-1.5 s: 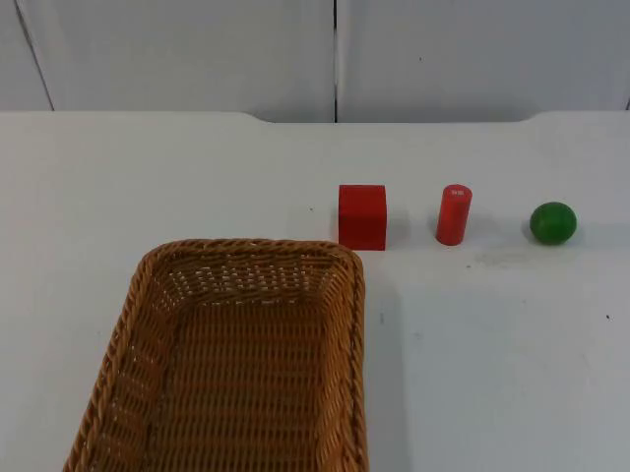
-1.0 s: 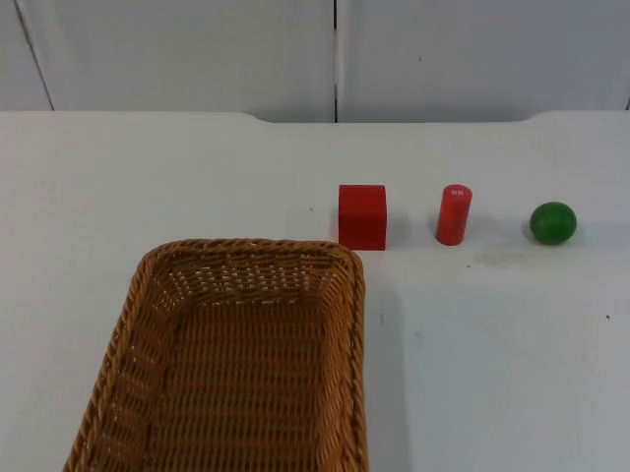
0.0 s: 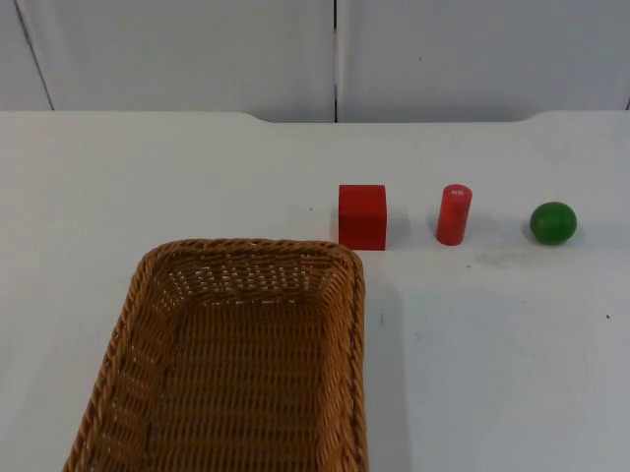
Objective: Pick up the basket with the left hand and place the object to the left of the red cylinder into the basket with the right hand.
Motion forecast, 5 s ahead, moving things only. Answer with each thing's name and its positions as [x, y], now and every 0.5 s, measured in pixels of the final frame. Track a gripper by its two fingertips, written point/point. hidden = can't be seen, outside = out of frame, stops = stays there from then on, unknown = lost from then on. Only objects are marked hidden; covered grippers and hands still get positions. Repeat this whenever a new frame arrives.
robot's left gripper: outside outside outside outside outside outside/[49, 300] [12, 339]/[113, 323] [57, 404]/[152, 390] [82, 429]/[176, 421] [110, 429]/[153, 424] [134, 437]/[146, 434]

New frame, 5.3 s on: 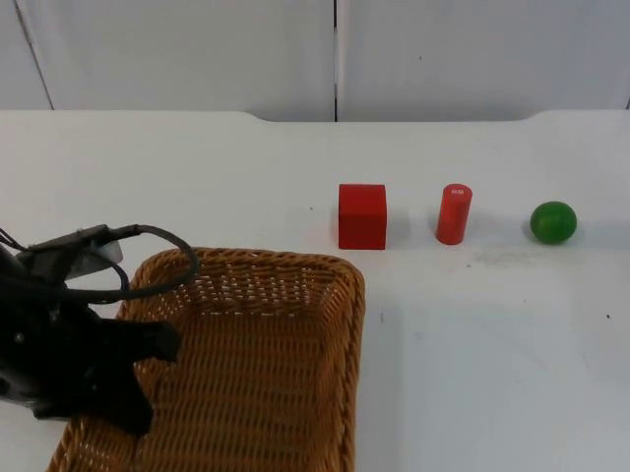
brown wicker basket: [219, 386] [226, 356] [202, 315] [181, 316] [170, 317] [166, 318] [162, 319] [162, 319] [162, 318] [163, 315] [163, 311]
robot's left gripper: [138, 443]/[150, 440] [161, 407]/[173, 403] [121, 332]/[134, 328] [75, 334]/[91, 329] [67, 335]/[83, 331] [64, 337]/[79, 333] [61, 337]/[77, 333] [61, 337]/[77, 333] [62, 336]/[77, 333] [63, 332]/[79, 328] [63, 330]/[79, 326]
robot's right gripper: outside outside outside outside outside outside [583, 24]/outside [462, 107]/[492, 61] [406, 163]/[428, 115] [370, 222]/[380, 174] [354, 251]/[364, 200]

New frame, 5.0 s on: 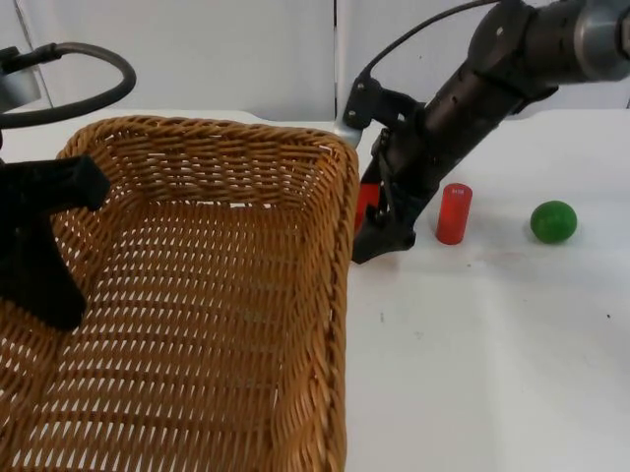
brown wicker basket: [163, 311] [164, 311] [164, 310] [165, 301] [166, 297] stops
red cube: [362, 216] [362, 216] [362, 218] [395, 121] [430, 51] [466, 5] [453, 9] [351, 39] [314, 107] [277, 167] [242, 193]
robot's left gripper: [63, 330]/[79, 326] [65, 329]/[81, 325] [66, 329]/[81, 325] [68, 322]/[83, 318] [70, 312]/[85, 308] stops
robot's right gripper: [354, 251]/[364, 200] [351, 243]/[361, 198] [353, 237]/[359, 209] [389, 142]/[397, 114] [420, 57]/[431, 29] [458, 14]/outside [443, 20]/outside [349, 48]/[354, 11] [289, 113]/[292, 74] [269, 196]/[279, 154] [217, 242]/[236, 194]

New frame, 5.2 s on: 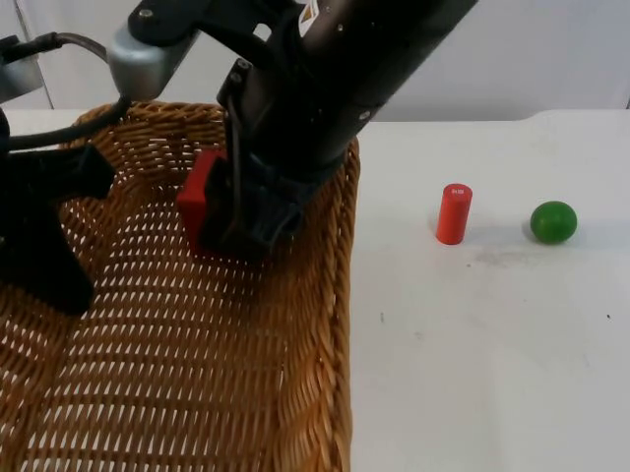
brown wicker basket: [168, 297] [169, 298] [169, 299] [169, 299] [169, 298] [172, 299] [178, 302] [175, 304] [158, 314] [164, 319] [165, 323]
red cube: [227, 204] [230, 207] [233, 211] [235, 213] [235, 213] [241, 219] [250, 230] [251, 236] [219, 247] [226, 255] [227, 258]
robot's left gripper: [74, 311]/[89, 307] [73, 312]/[88, 308] [73, 312]/[88, 308] [73, 312]/[88, 308] [73, 312]/[88, 308] [77, 294]/[91, 290] [95, 321]/[109, 319] [119, 307]/[131, 305] [103, 319]/[113, 316] [112, 328]/[122, 326] [84, 330]/[160, 308]
robot's right gripper: [216, 238]/[235, 190] [194, 245]/[235, 158] [186, 62]/outside [217, 47]/outside [243, 62]/outside [230, 41]/outside outside outside outside outside outside

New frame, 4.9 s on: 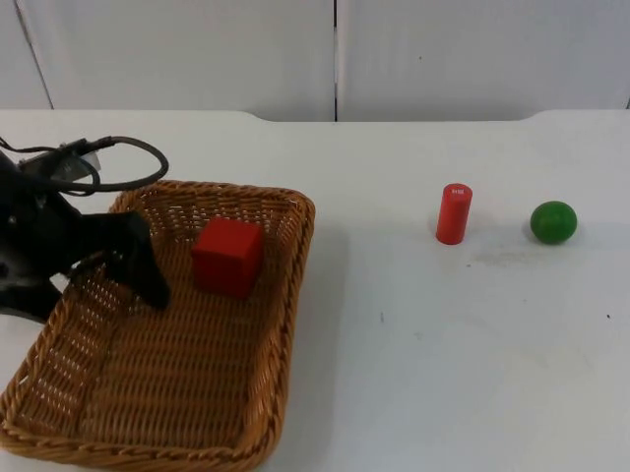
robot's left gripper: [95, 333]/[149, 317] [52, 249]/[136, 235] outside/[79, 74] outside/[17, 20] outside outside outside outside outside outside outside
robot's right gripper: outside outside outside outside [381, 47]/outside [512, 147]/[577, 55] [539, 164]/[602, 69] [597, 276]/outside outside outside outside

